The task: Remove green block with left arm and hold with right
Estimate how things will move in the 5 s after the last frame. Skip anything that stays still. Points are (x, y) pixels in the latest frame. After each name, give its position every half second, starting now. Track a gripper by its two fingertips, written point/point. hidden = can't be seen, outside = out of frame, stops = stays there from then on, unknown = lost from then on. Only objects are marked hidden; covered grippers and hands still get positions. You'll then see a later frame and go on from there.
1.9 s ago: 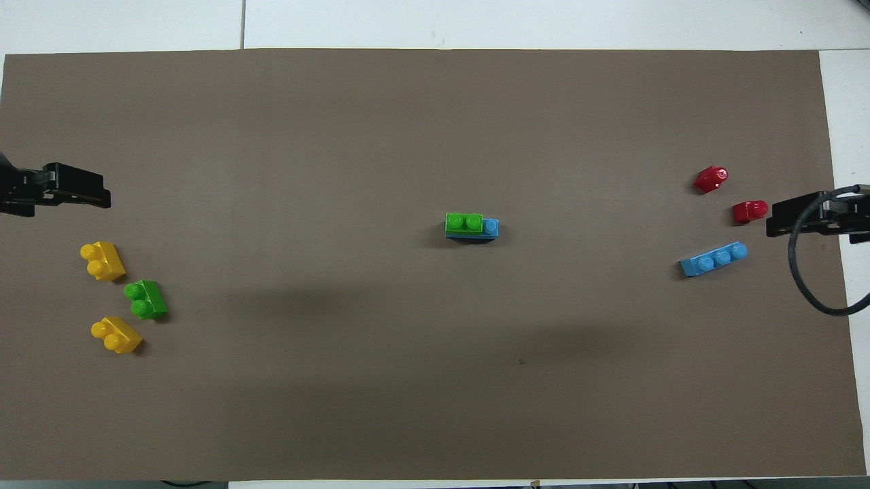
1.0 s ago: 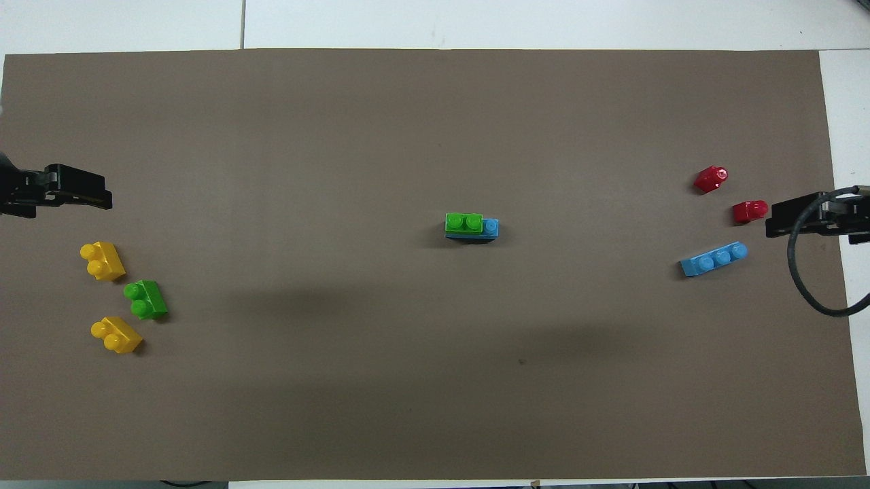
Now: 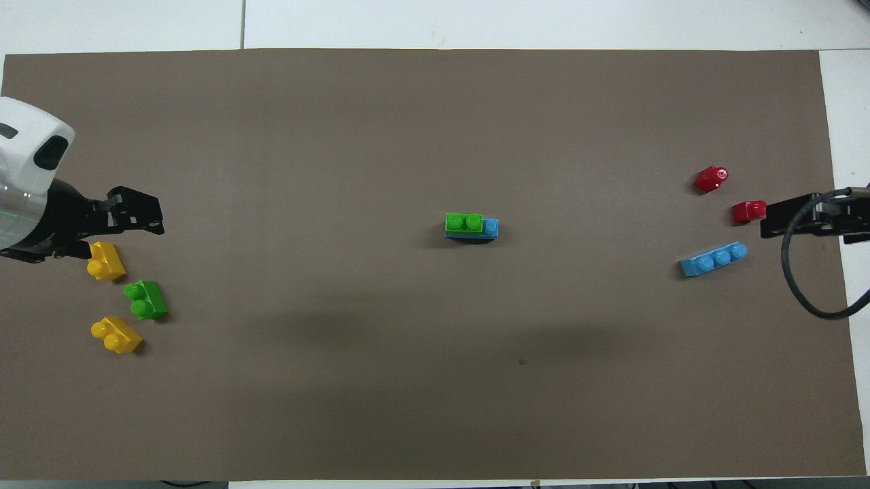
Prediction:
robot's left gripper: (155, 225)/(86, 248) (223, 209)/(169, 257) (280, 215)/(245, 277) (333, 224)/(320, 290) (382, 224)/(379, 285) (415, 219)/(416, 276) (431, 205)/(435, 258) (442, 198)/(447, 249) (448, 194)/(455, 245) stops
robot's right gripper: (847, 234)/(768, 228) (850, 224)/(772, 219) (823, 225)/(754, 196) (725, 247)/(690, 185) (628, 235)/(615, 171) (567, 228)/(562, 175) (531, 233)/(530, 184) (512, 242)/(512, 195) (499, 243)/(500, 197) (488, 244)/(489, 200) (489, 244)/(490, 201)

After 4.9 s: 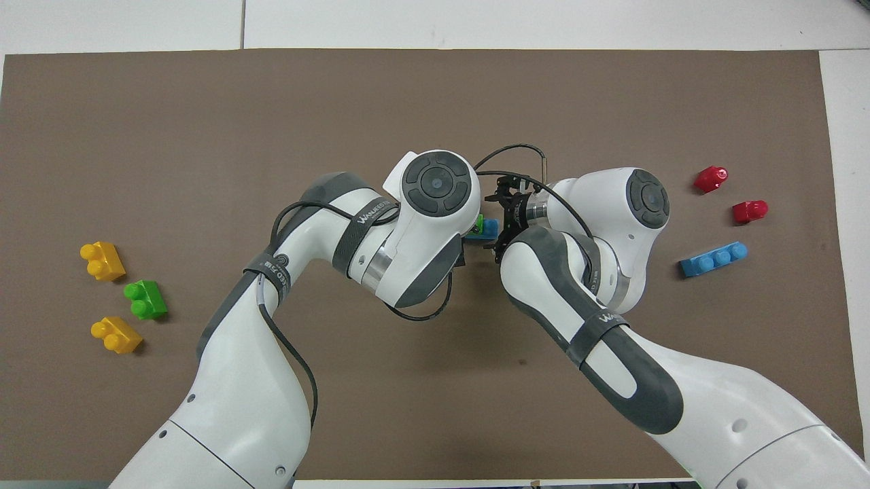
green block: (464, 223) hidden hidden hidden hidden hidden (397, 216) (318, 210) (244, 206) (182, 212) (157, 220)
long blue block: (473, 230) (472, 228) (470, 224) (467, 223) (465, 223) (465, 223) (477, 219) (533, 203) (609, 199) (655, 200) (659, 198)
robot's left gripper: (448, 197)/(455, 246) (451, 201)/(458, 249) (451, 200)/(458, 249) (452, 203)/(458, 244) (448, 211)/(451, 229) (446, 209)/(449, 228) (382, 200)/(384, 220) (311, 198)/(308, 217) (236, 191)/(230, 209) (177, 198)/(168, 215) (150, 206)/(139, 220)
robot's right gripper: (488, 244)/(489, 200) (488, 238)/(489, 205) (487, 230)/(487, 213) (482, 229)/(482, 212) (480, 230)/(480, 212) (480, 230)/(480, 212) (480, 230)/(480, 212) (521, 209)/(519, 191) (632, 201)/(630, 182) (680, 207)/(676, 188) (674, 199)/(670, 181)

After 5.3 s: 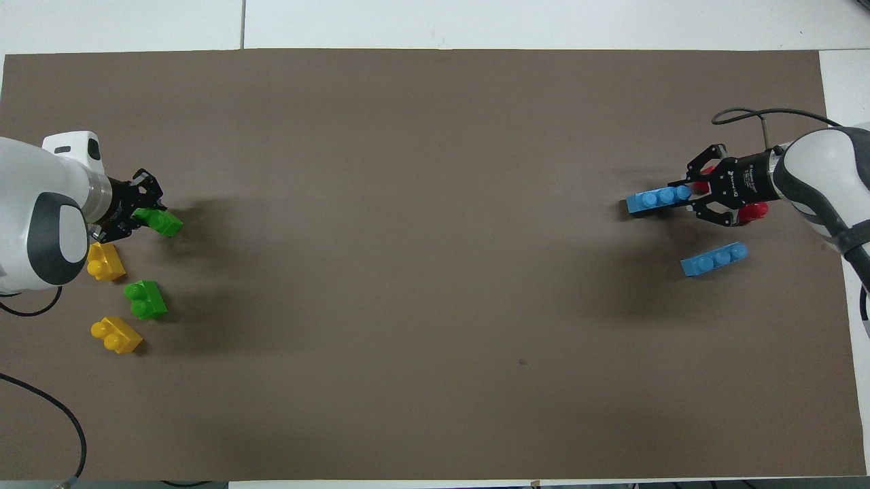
robot's left gripper: (157, 205)/(146, 219) (159, 205)/(148, 218) (153, 204)/(142, 217) (159, 200)/(141, 221) (164, 178)/(131, 213) (163, 160)/(117, 189) (149, 178)/(89, 192) (114, 197)/(44, 207) (113, 213)/(42, 219) (103, 218)/(31, 225) (103, 219)/(30, 226)
robot's right gripper: (674, 202)/(671, 185) (676, 203)/(673, 186) (679, 205)/(674, 179) (695, 211)/(685, 168) (725, 204)/(698, 157) (767, 205)/(718, 167) (804, 209)/(737, 194) (843, 216)/(767, 214) (851, 216)/(775, 213) (860, 217)/(782, 214) (860, 217)/(782, 214)

